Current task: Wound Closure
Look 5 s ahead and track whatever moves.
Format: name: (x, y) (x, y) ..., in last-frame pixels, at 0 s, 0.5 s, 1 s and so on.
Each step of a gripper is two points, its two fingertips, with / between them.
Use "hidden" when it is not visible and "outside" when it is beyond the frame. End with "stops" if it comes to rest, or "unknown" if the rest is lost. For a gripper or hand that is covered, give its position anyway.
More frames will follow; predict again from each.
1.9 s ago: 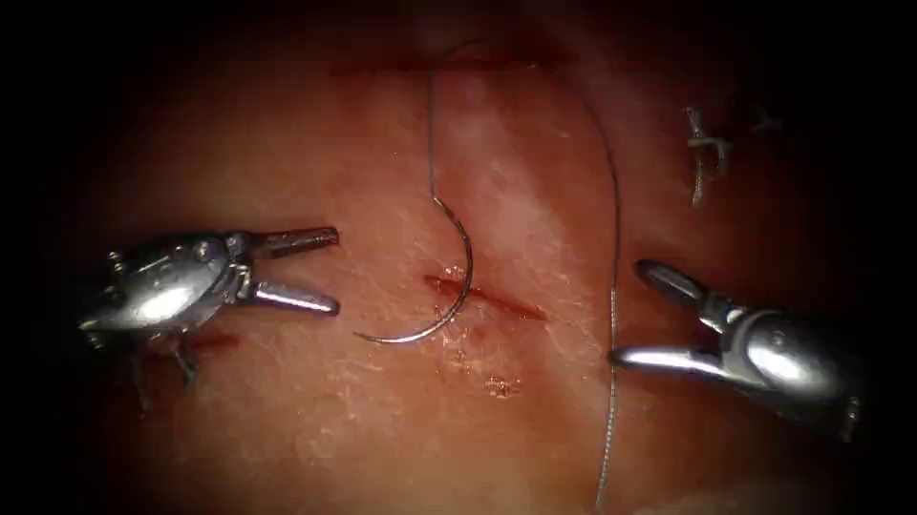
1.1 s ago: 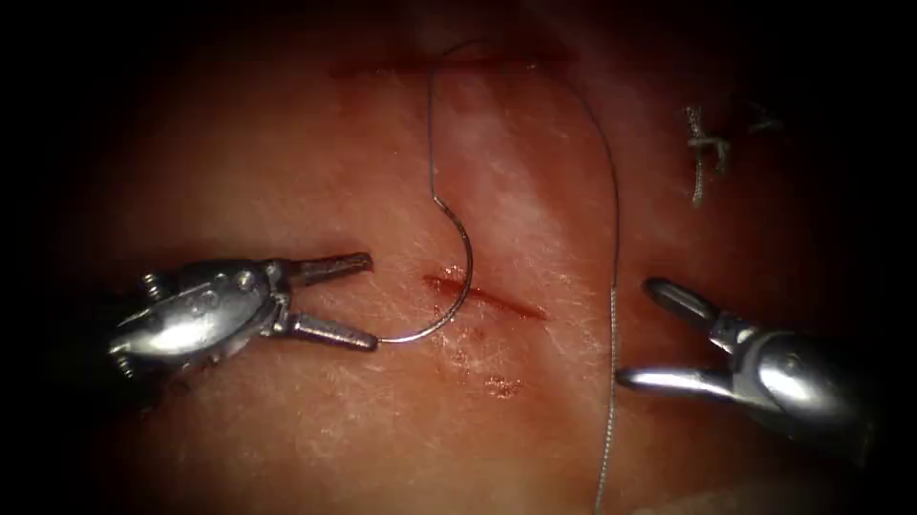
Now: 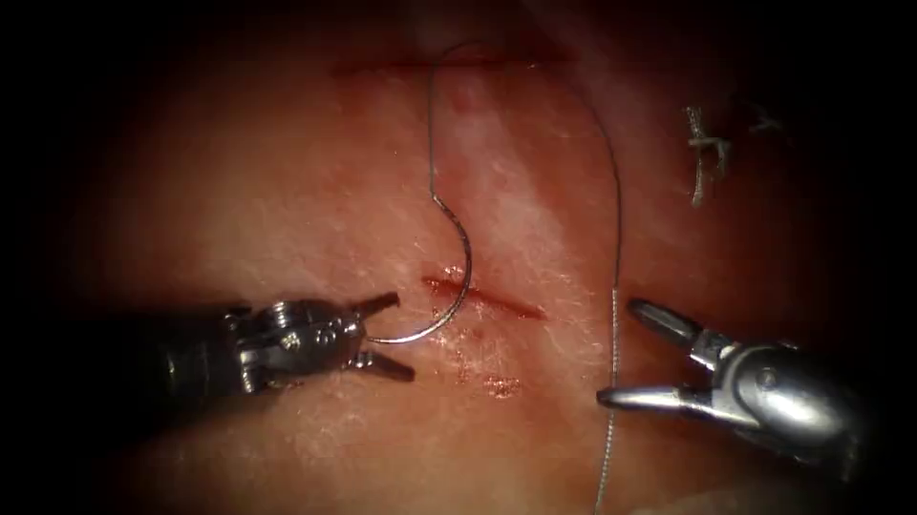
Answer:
curved suture needle: (440, 286) (444, 285) (448, 282) (459, 288) (477, 293) (481, 293) (481, 293) (477, 298) (468, 300) (466, 299) (474, 292)
grey suture thread: (559, 207) (587, 199) (609, 192) (620, 196) (671, 223) (693, 263) (705, 305) (706, 338) (693, 370) (687, 374) (691, 335)
left gripper: (397, 298)/(413, 376) (402, 314)/(409, 360) (405, 325)/(406, 344) (418, 328)/(421, 348) (438, 305)/(442, 395) (459, 291)/(466, 384) (479, 282)/(490, 357) (483, 270)/(500, 332) (485, 282)/(493, 318) (490, 287)/(493, 308) (501, 283)/(502, 302)
right gripper: (629, 305)/(598, 398) (592, 262)/(563, 347) (547, 212)/(522, 287) (499, 209)/(476, 276) (496, 227)/(489, 257) (500, 232)/(499, 256) (503, 234)/(504, 261) (499, 240)/(502, 269) (495, 241)/(500, 290) (499, 226)/(493, 295) (515, 188)/(477, 279)

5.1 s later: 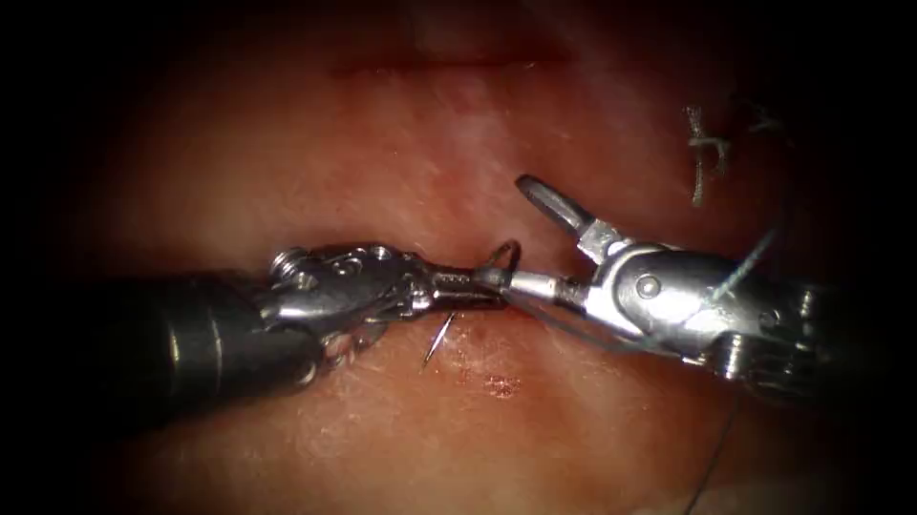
curved suture needle: (476, 290) (513, 274) (551, 258) (566, 240) (548, 217) (536, 208) (525, 214) (510, 229) (493, 262) (497, 268) (508, 247)
grey suture thread: (692, 328) (707, 325) (722, 323) (721, 320) (696, 316) (682, 316) (669, 322) (649, 329) (621, 329) (629, 324) (652, 304)
left gripper: (503, 282)/(504, 300) (491, 264)/(507, 318) (479, 246)/(510, 336) (474, 255)/(508, 354) (480, 307)/(500, 373) (481, 331)/(495, 381) (481, 336)/(493, 383) (483, 340)/(492, 383) (481, 340)/(490, 378) (480, 339)/(489, 373) (480, 339)/(489, 367)
right gripper: (519, 180)/(474, 276) (540, 176)/(508, 246) (561, 171)/(541, 216) (565, 165)/(554, 192) (543, 155)/(534, 178) (529, 153)/(521, 176) (517, 160)/(510, 182) (500, 175)/(495, 196) (479, 208)/(473, 228) (483, 216)/(475, 236) (497, 191)/(488, 212)

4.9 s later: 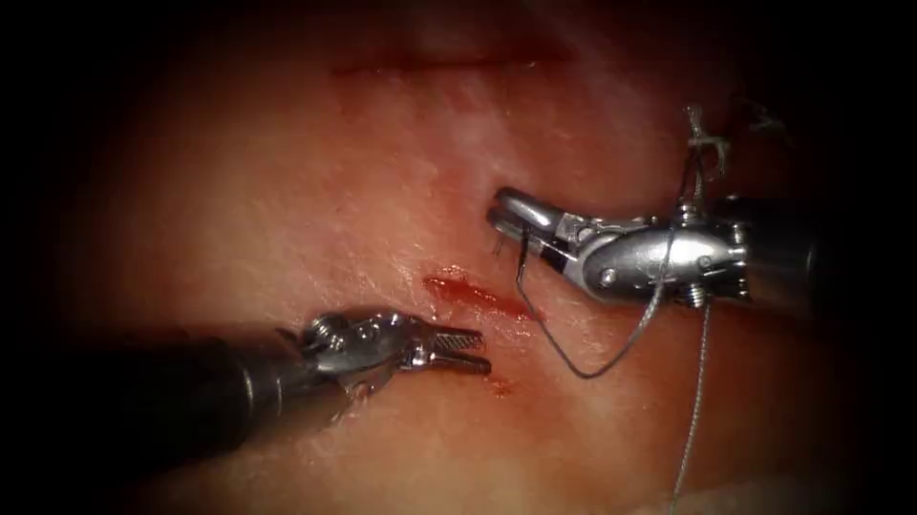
curved suture needle: (509, 248) (505, 246) (502, 245) (499, 243) (494, 262) (490, 282) (488, 294) (489, 295) (491, 296) (490, 288) (487, 309)
grey suture thread: (651, 309) (657, 285) (663, 260) (669, 236) (648, 233) (627, 231) (614, 229) (613, 229) (611, 229) (609, 226) (599, 233)
right gripper: (497, 193)/(489, 215) (495, 180)/(486, 202) (492, 167)/(484, 190) (490, 154)/(481, 177) (481, 180)/(473, 203) (472, 206)/(464, 229) (469, 218)/(460, 243) (472, 210)/(462, 239) (476, 201)/(465, 235) (484, 199)/(479, 220) (473, 222)/(467, 240)

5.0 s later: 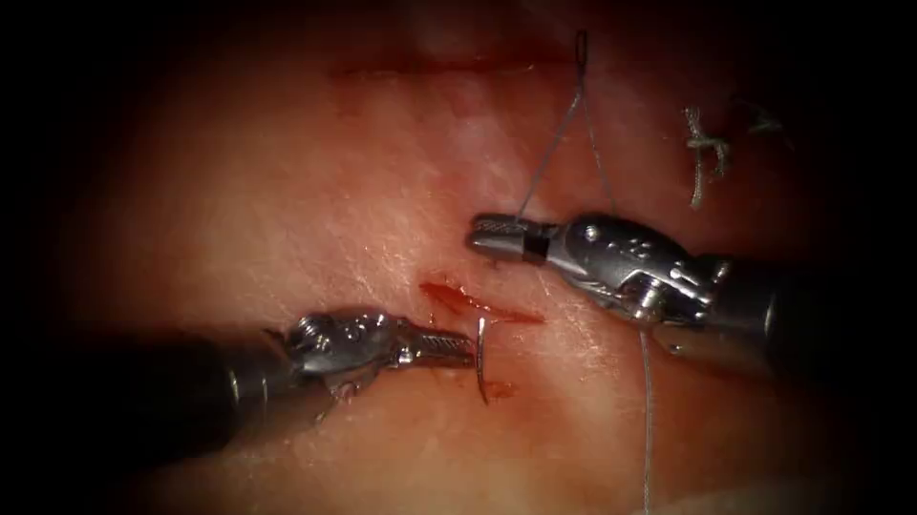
curved suture needle: (487, 309) (486, 325) (492, 322) (499, 320) (506, 318) (523, 369) (527, 389) (522, 236) (546, 131) (553, 174) (556, 248)
grey suture thread: (599, 233) (599, 229) (597, 227) (594, 225) (592, 223) (606, 254) (616, 275) (609, 283) (614, 273) (617, 276) (619, 283)
left gripper: (471, 345)/(473, 362) (470, 349)/(471, 370) (489, 348)/(490, 370) (507, 347)/(508, 369) (526, 346)/(526, 368) (553, 406)/(552, 428) (564, 427)/(562, 451) (565, 265)/(565, 291) (593, 160)/(595, 187) (599, 212)/(599, 238) (597, 298)/(596, 324)
right gripper: (473, 222)/(467, 240) (521, 186)/(500, 250) (534, 185)/(515, 249) (546, 185)/(531, 247) (559, 185)/(546, 246) (559, 204)/(544, 268) (566, 224)/(553, 290) (610, 229)/(600, 296) (636, 213)/(623, 270) (614, 221)/(604, 270) (581, 237)/(577, 279)

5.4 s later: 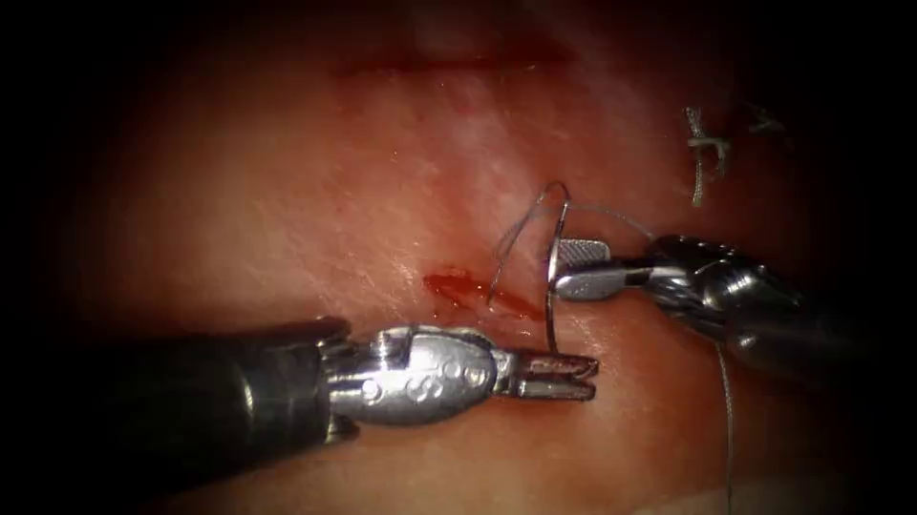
curved suture needle: (557, 308) (560, 313) (567, 328) (570, 324) (545, 326) (534, 322) (525, 318) (519, 312) (517, 301) (514, 277) (498, 229)
grey suture thread: (620, 289) (620, 289) (620, 286) (622, 286) (620, 286) (617, 288) (614, 290) (609, 292) (606, 293) (603, 288) (592, 287)
left gripper: (596, 366)/(593, 392) (602, 373)/(599, 399) (608, 343)/(579, 451) (524, 308)/(518, 341) (490, 303)/(489, 315) (484, 300)/(481, 310) (482, 306)/(478, 314) (477, 310)/(472, 317) (470, 309)/(464, 316) (466, 307)/(460, 314) (465, 304)/(457, 313)
right gripper: (555, 249)/(555, 286) (532, 263)/(540, 273) (533, 272)/(540, 282) (544, 254)/(546, 270) (526, 250)/(525, 267) (519, 242)/(516, 259) (511, 239)/(507, 257) (507, 235)/(503, 254) (510, 224)/(505, 243) (510, 196)/(505, 215) (503, 144)/(494, 162)

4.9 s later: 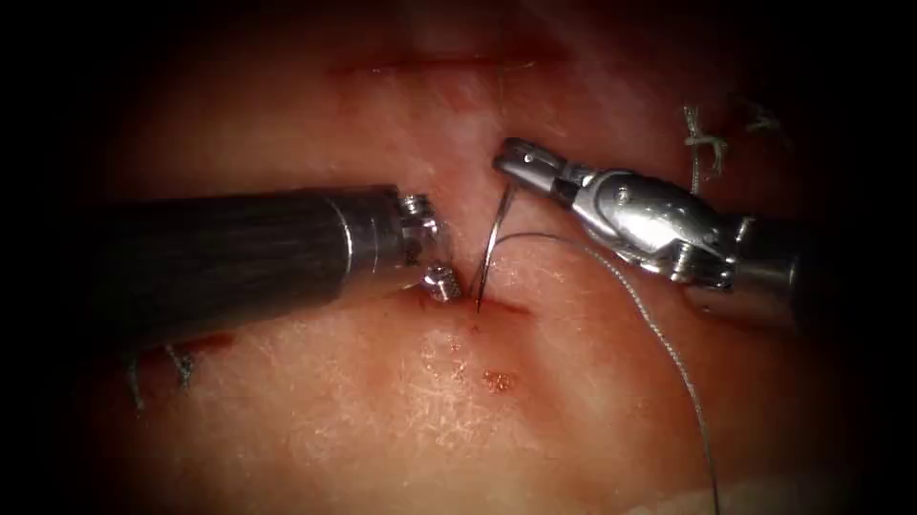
curved suture needle: (499, 229) (492, 234) (482, 249) (483, 250) (484, 252) (482, 260) (480, 269) (476, 278) (472, 293) (473, 311) (475, 329)
grey suture thread: (592, 286) (590, 291) (580, 295) (580, 293) (580, 294) (578, 298) (576, 301) (575, 302) (575, 302) (583, 300) (592, 298)
left gripper: (466, 305)/(458, 313) (461, 300)/(453, 311) (453, 281)/(445, 305) (443, 283)/(439, 320) (461, 384)/(457, 418) (455, 386)/(451, 418) (448, 389)/(445, 419) (444, 388)/(441, 418) (442, 388)/(438, 417) (446, 389)/(440, 424) (451, 390)/(443, 433)
right gripper: (503, 145)/(494, 163) (498, 150)/(489, 167) (485, 171)/(476, 189) (484, 174)/(475, 192) (487, 173)/(477, 191) (487, 180)/(478, 199) (487, 187)/(478, 207) (479, 195)/(473, 216) (466, 211)/(462, 232) (488, 234)/(486, 267) (519, 257)/(517, 305)

